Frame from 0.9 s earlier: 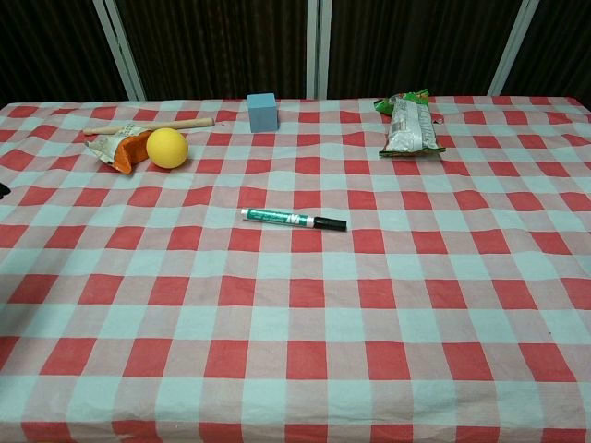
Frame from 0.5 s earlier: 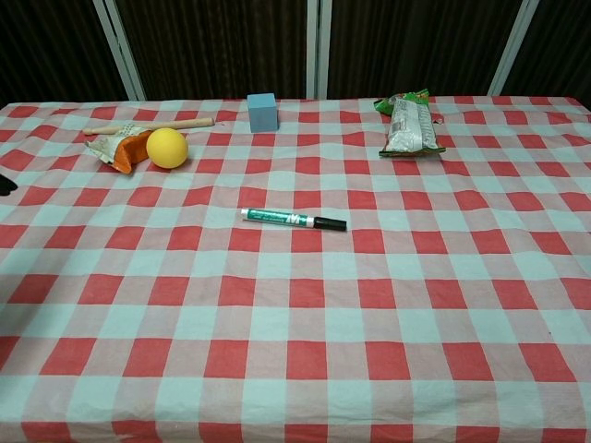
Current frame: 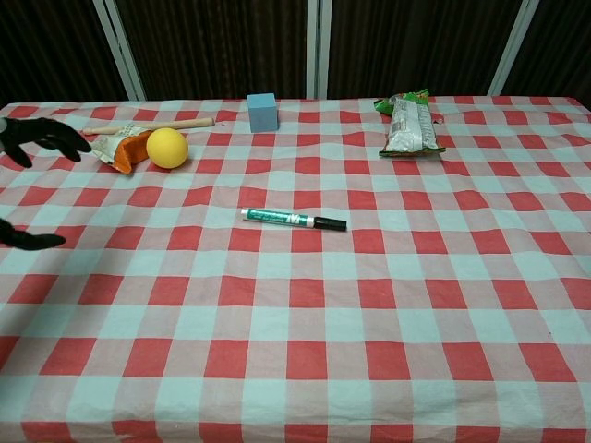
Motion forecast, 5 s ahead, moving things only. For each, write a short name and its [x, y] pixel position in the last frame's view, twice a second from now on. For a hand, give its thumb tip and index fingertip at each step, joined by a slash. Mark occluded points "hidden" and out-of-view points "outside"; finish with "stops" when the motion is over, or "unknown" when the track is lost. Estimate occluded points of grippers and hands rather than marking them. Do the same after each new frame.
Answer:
green and white marker: [284, 219] [284, 219] [284, 219] [284, 219] [284, 219] [283, 221] [286, 217] [315, 204] [331, 191] [334, 191] [335, 187]
black marker cap: [330, 224] [330, 224] [330, 224] [330, 224] [330, 224] [329, 224] [332, 215] [366, 200] [382, 187] [386, 187] [387, 184]
left robot hand: [65, 240]/[90, 150] [187, 206]/[209, 158] [253, 215]/[273, 177] [265, 223]/[281, 195] [263, 229]/[275, 206] [262, 230]/[270, 212] [266, 227]/[271, 210] [294, 218]/[297, 198] [307, 205]/[311, 186] [311, 204]/[315, 186] [313, 201]/[315, 183]
right robot hand: outside [588, 285]/[570, 152] [589, 282]/[573, 150] [586, 280]/[568, 147] [587, 282]/[569, 150] [588, 283]/[570, 152] [582, 281]/[565, 150] [541, 217]/[520, 128] [461, 196]/[440, 145] [418, 195]/[402, 164] [395, 198]/[380, 177]

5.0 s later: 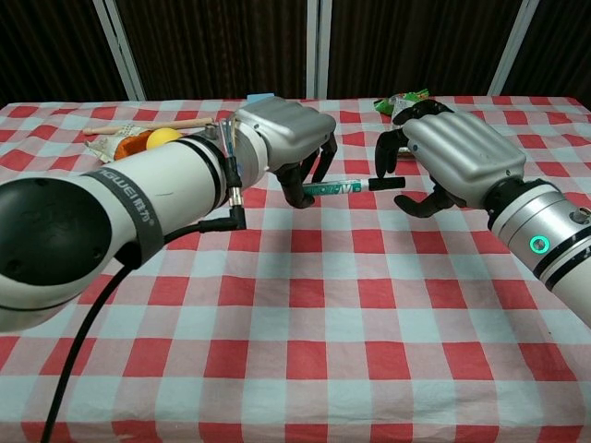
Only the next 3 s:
green and white marker: [335, 187] [340, 189] [341, 190] [343, 190] [341, 191] [307, 197] [283, 228]
black marker cap: [387, 184] [392, 186] [393, 188] [396, 187] [400, 182] [434, 185] [442, 218]
left robot hand: [313, 201]/[315, 183] [318, 202]/[319, 184] [319, 202]/[321, 184] [320, 202]/[322, 184] [315, 207]/[316, 188] [278, 212]/[281, 194] [255, 238]/[272, 208]
right robot hand: [395, 198]/[380, 177] [388, 199]/[376, 179] [383, 200]/[371, 181] [382, 197]/[372, 180] [387, 192]/[379, 177] [421, 194]/[414, 180] [430, 224]/[419, 204]

